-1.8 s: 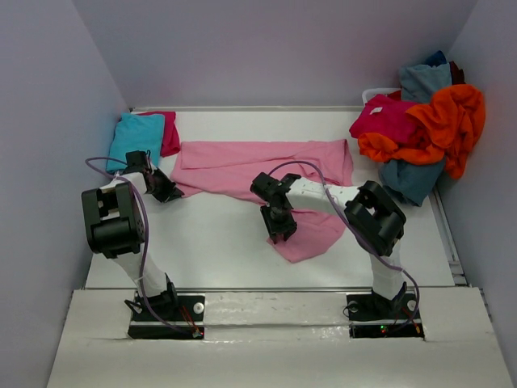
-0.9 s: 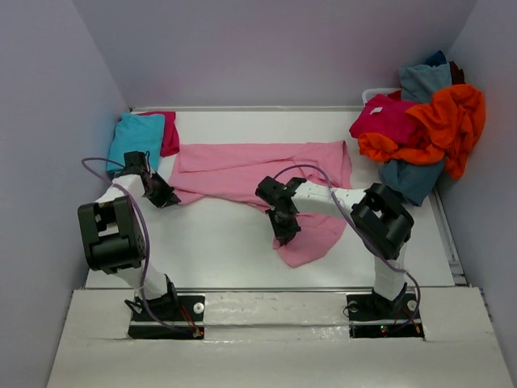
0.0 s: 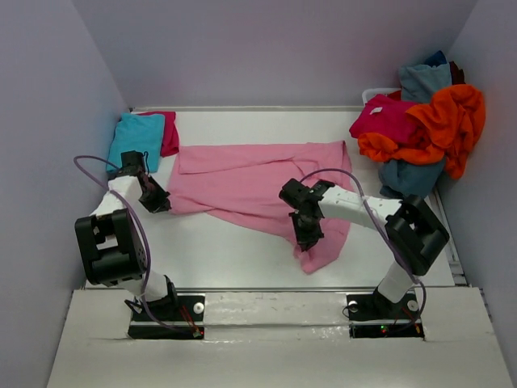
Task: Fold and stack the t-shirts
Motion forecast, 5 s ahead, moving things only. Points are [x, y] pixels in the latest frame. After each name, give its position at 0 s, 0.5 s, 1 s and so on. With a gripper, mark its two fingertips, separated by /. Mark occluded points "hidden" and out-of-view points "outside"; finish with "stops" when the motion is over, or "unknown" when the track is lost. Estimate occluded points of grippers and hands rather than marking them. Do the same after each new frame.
pink t-shirt: [273, 192] [273, 199] stops
robot's left gripper: [168, 208]/[168, 208] [165, 211]/[165, 211] [163, 218]/[170, 212] [160, 215]/[171, 205] [170, 187]/[180, 179] [185, 182]/[195, 175] [181, 183]/[190, 177] [177, 186]/[183, 182] [178, 182]/[184, 178] stops
robot's right gripper: [304, 250]/[304, 250] [314, 258]/[314, 258] [309, 262]/[322, 261] [300, 249]/[315, 248] [299, 207]/[312, 209] [296, 210]/[308, 212] [302, 227]/[314, 228] [301, 226]/[313, 227] [301, 226]/[313, 227] [305, 227]/[310, 228] [306, 228]/[309, 228]

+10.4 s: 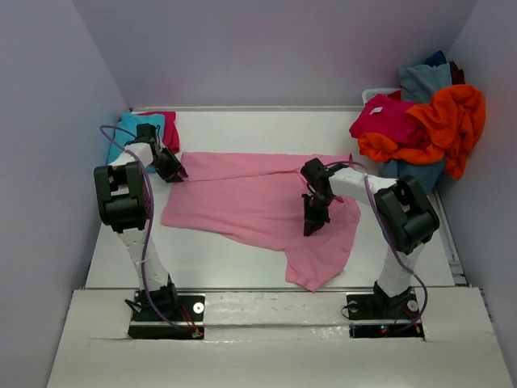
robot's left gripper: [182, 180]/[187, 175] [184, 178]/[184, 178] [182, 177]/[182, 177] [177, 177]/[177, 177] [172, 176]/[172, 176] [170, 178]/[170, 178] [168, 179]/[168, 179] [167, 185]/[169, 183] [162, 186]/[169, 179] [180, 168]/[188, 162] [193, 175]/[201, 170]

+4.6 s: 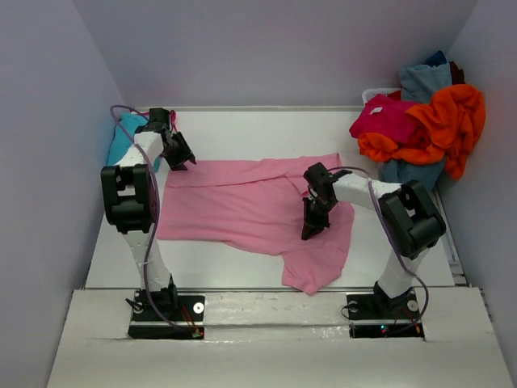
pink t-shirt: [263, 212] [263, 212] [263, 210] [263, 209] [263, 209] [263, 209] [263, 208] [266, 203] [271, 196] stops
robot's left gripper: [186, 168]/[195, 163] [193, 174]/[201, 169] [193, 172]/[202, 167] [193, 171]/[202, 166] [193, 171]/[202, 166] [193, 171]/[202, 166] [193, 171]/[202, 165] [191, 167]/[201, 161] [191, 150]/[201, 144] [195, 151]/[205, 145] [195, 153]/[206, 148]
robot's right gripper: [304, 239]/[306, 239] [304, 239]/[306, 239] [303, 237]/[305, 237] [308, 224]/[312, 224] [323, 176]/[327, 177] [326, 171]/[329, 172] [326, 174]/[330, 175] [330, 167]/[334, 168] [338, 157]/[342, 158] [338, 153]/[343, 154] [334, 150]/[339, 151]

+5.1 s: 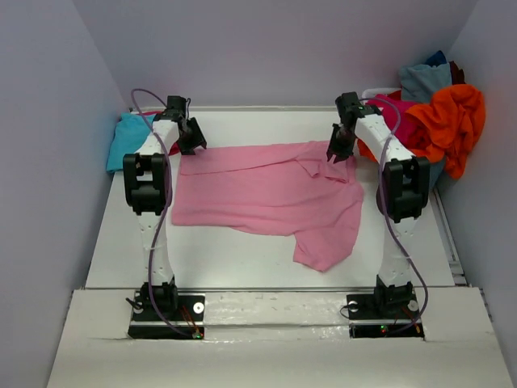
robot's right gripper: [328, 160]/[333, 161] [314, 170]/[319, 171] [311, 178]/[316, 179] [310, 178]/[315, 179] [309, 169]/[314, 170] [310, 170]/[314, 171] [312, 171]/[312, 171] [309, 171]/[309, 171] [305, 169]/[305, 169] [304, 168]/[305, 168] [297, 183]/[309, 184]

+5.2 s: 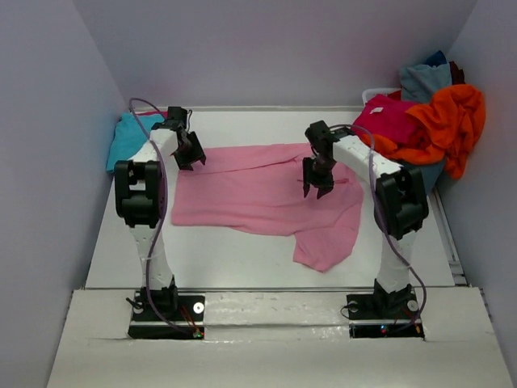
robot's left gripper: [193, 169]/[204, 164] [189, 197]/[201, 192] [188, 209]/[200, 204] [189, 209]/[202, 204] [189, 207]/[202, 201] [190, 206]/[202, 201] [191, 206]/[203, 201] [191, 205]/[203, 199] stops
robot's right gripper: [305, 196]/[316, 197] [316, 233]/[328, 235] [320, 258]/[332, 261] [321, 268]/[333, 271] [318, 269]/[327, 271] [320, 260]/[320, 260] [323, 239]/[323, 239] [316, 214]/[317, 214] [305, 204]/[317, 205] [315, 190]/[328, 192] [315, 205]/[326, 207]

